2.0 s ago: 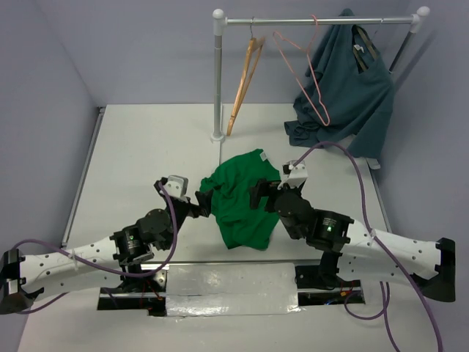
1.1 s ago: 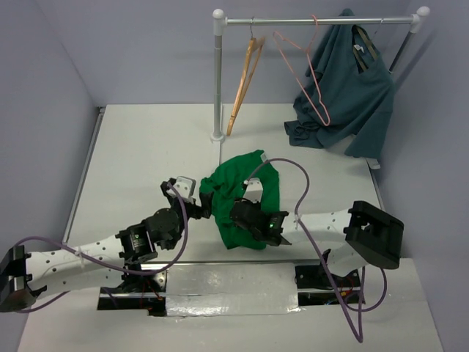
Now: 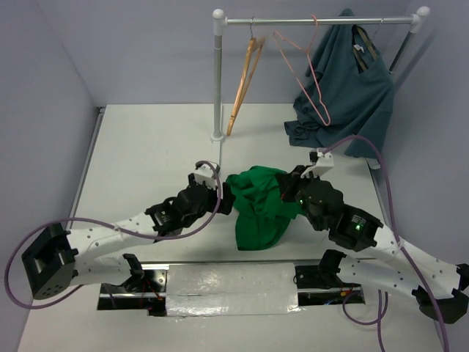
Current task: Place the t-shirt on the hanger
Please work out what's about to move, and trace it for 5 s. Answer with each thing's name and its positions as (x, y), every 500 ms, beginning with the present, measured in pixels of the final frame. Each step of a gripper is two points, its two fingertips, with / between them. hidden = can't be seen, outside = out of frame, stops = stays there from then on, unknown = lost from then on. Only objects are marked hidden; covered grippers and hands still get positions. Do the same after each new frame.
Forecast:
green t-shirt: (262, 205) (263, 203) (257, 172) (244, 185) (232, 197) stops
robot's left gripper: (212, 189)/(235, 196) (234, 206)/(252, 211) (213, 146)/(213, 146) (178, 161)/(178, 161) (163, 181)/(178, 179) (198, 186)/(214, 189) (198, 178)/(215, 181) (197, 179)/(214, 182) (197, 178)/(214, 182) (196, 178)/(212, 183) (200, 181)/(215, 184)
robot's right gripper: (278, 174)/(278, 174) (279, 175)/(279, 175) (285, 140)/(285, 140) (278, 171)/(286, 170) (275, 195)/(293, 199) (277, 186)/(294, 195) (283, 171)/(300, 181) (280, 163)/(295, 173) (280, 168)/(294, 176) (285, 178)/(288, 180) (283, 161)/(283, 161)

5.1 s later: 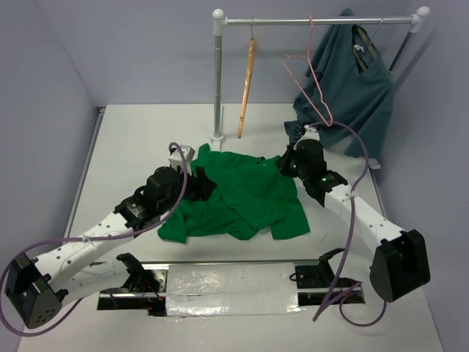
green t-shirt: (234, 197) (223, 204) (224, 205) (225, 207) (225, 207) (224, 207) (224, 207) (226, 208) (230, 211) stops
pink wire hanger: (309, 76) (295, 69) (295, 69) (295, 69) (298, 71) (301, 72) (300, 72) (298, 71) (300, 72) (298, 70) (295, 67)
robot's left gripper: (200, 180)/(216, 183) (211, 186)/(227, 190) (214, 197)/(230, 202) (236, 195)/(250, 202) (243, 197)/(257, 205) (243, 193)/(250, 198) (249, 196)/(249, 196) (239, 173)/(239, 173) (226, 191)/(226, 191) (222, 192)/(222, 192) (225, 196)/(225, 196)
robot's right gripper: (278, 163)/(278, 163) (255, 218)/(255, 218) (253, 242)/(264, 241) (264, 232)/(274, 234) (269, 229)/(279, 231) (270, 229)/(279, 231) (269, 228)/(278, 229) (288, 180)/(302, 183) (316, 118)/(340, 126) (292, 103)/(317, 105) (304, 92)/(329, 92)

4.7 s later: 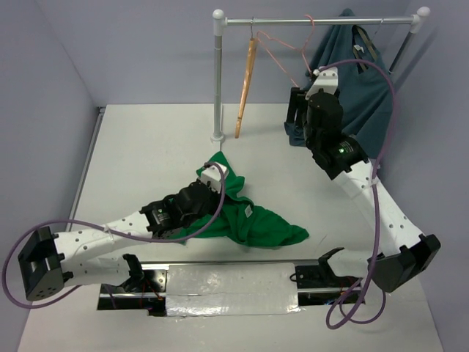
green t-shirt: (232, 212) (232, 212) (232, 212) (232, 212) (232, 212) (232, 212) (232, 212) (229, 211) (225, 210) (222, 209) (221, 208)
pink wire hanger: (295, 68) (295, 66) (298, 67) (305, 69) (309, 69) (311, 61) (314, 88) (289, 140) (268, 183) (257, 205) (253, 205)
robot's left gripper: (223, 194)/(223, 194) (225, 195)/(225, 195) (225, 194)/(225, 194) (225, 194)/(225, 194) (225, 194)/(225, 194) (225, 194)/(225, 194) (224, 194)/(224, 194) (220, 184)/(220, 184) (216, 178)/(216, 178) (216, 171)/(216, 171) (211, 168)/(211, 168)
robot's right gripper: (293, 103)/(317, 104) (315, 86)/(341, 86) (306, 75)/(332, 73) (308, 79)/(327, 78) (314, 79)/(314, 79) (318, 60)/(319, 60) (319, 104)/(319, 104) (291, 151)/(291, 151) (275, 195)/(275, 195) (266, 218)/(266, 218) (266, 217)/(266, 217)

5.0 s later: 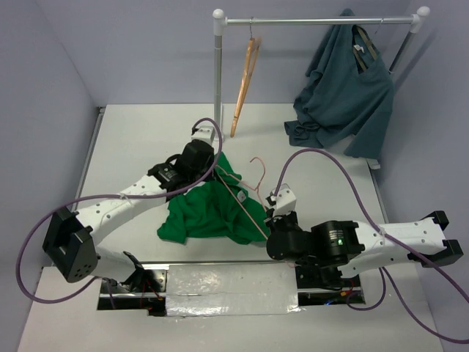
green t-shirt: (221, 208) (220, 206) (219, 205) (217, 205) (214, 203) (210, 194) (218, 183) (214, 195) (213, 208) (212, 216) (211, 218)
pink wire hanger: (253, 205) (253, 204) (249, 203) (243, 198) (239, 195) (231, 186) (245, 174) (242, 194) (235, 210) (222, 218) (219, 219)
robot's left gripper: (211, 168)/(211, 168) (208, 161)/(208, 161) (208, 159)/(208, 159) (215, 159)/(215, 159) (228, 163)/(228, 163) (237, 171)/(237, 171) (224, 194)/(232, 203) (190, 143)/(206, 158) (222, 166)/(231, 187) (222, 186)/(228, 207) (214, 185)/(221, 208)
robot's right gripper: (266, 217)/(266, 217) (267, 216)/(267, 216) (265, 215)/(265, 215) (257, 215)/(257, 215) (249, 210)/(249, 210) (243, 200)/(244, 200) (255, 193)/(255, 193) (261, 205)/(261, 205) (245, 224)/(245, 223) (241, 229)/(241, 229) (239, 229)/(239, 228)

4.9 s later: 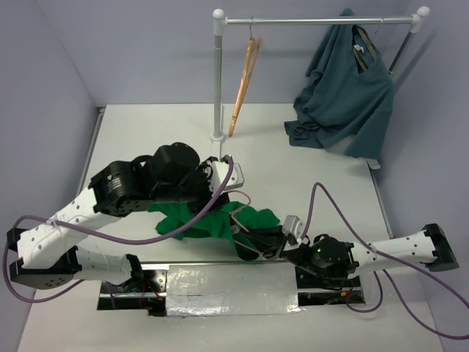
green t-shirt: (211, 218) (211, 218) (209, 221) (204, 223) (203, 220) (203, 219) (203, 218) (211, 214) (221, 208) (227, 217) (232, 225)
pink wire hanger: (219, 219) (219, 219) (215, 222) (209, 218) (206, 204) (206, 199) (207, 197) (209, 199) (215, 199) (227, 209) (237, 216)
robot's left gripper: (217, 186)/(223, 208) (208, 190)/(213, 214) (214, 201)/(217, 223) (217, 221)/(217, 223) (205, 196)/(206, 197) (207, 195)/(208, 197) (207, 195)/(207, 196) (203, 196)/(204, 198) (213, 199)/(214, 200) (227, 209)/(227, 210) (238, 219)/(238, 220)
robot's right gripper: (239, 229)/(239, 229) (239, 228)/(239, 228) (238, 229)/(238, 229) (239, 230)/(243, 222) (264, 199)/(278, 193) (241, 205)/(258, 203) (236, 210)/(249, 209) (273, 181)/(273, 181) (284, 162)/(284, 162) (253, 196)/(255, 194) (250, 205)/(257, 189)

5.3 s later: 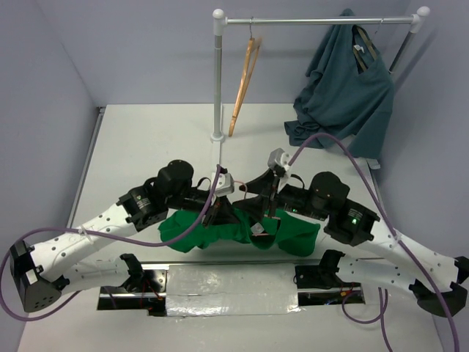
green t-shirt: (236, 227) (241, 225) (263, 224) (271, 221) (271, 221) (268, 222) (259, 225) (253, 224) (248, 226) (245, 232) (243, 231)
pink wire hanger: (240, 216) (252, 211) (279, 205) (293, 201) (294, 199) (284, 199) (264, 199) (256, 199) (248, 204) (230, 214) (226, 216)
robot's left gripper: (240, 220)/(240, 221) (229, 204)/(231, 213) (211, 190)/(216, 201) (207, 191)/(208, 192) (205, 190)/(205, 191) (200, 176)/(209, 189) (223, 183)/(229, 199) (228, 200)/(228, 201) (217, 207)/(217, 208) (200, 217)/(201, 218) (198, 218)/(198, 219)
robot's right gripper: (231, 203)/(237, 187) (247, 184)/(247, 184) (275, 174)/(275, 174) (290, 168)/(290, 168) (290, 166)/(290, 166) (274, 167)/(274, 167) (247, 170)/(247, 170) (247, 166)/(247, 166) (250, 187)/(263, 163) (270, 213)/(276, 183) (266, 225)/(270, 201)

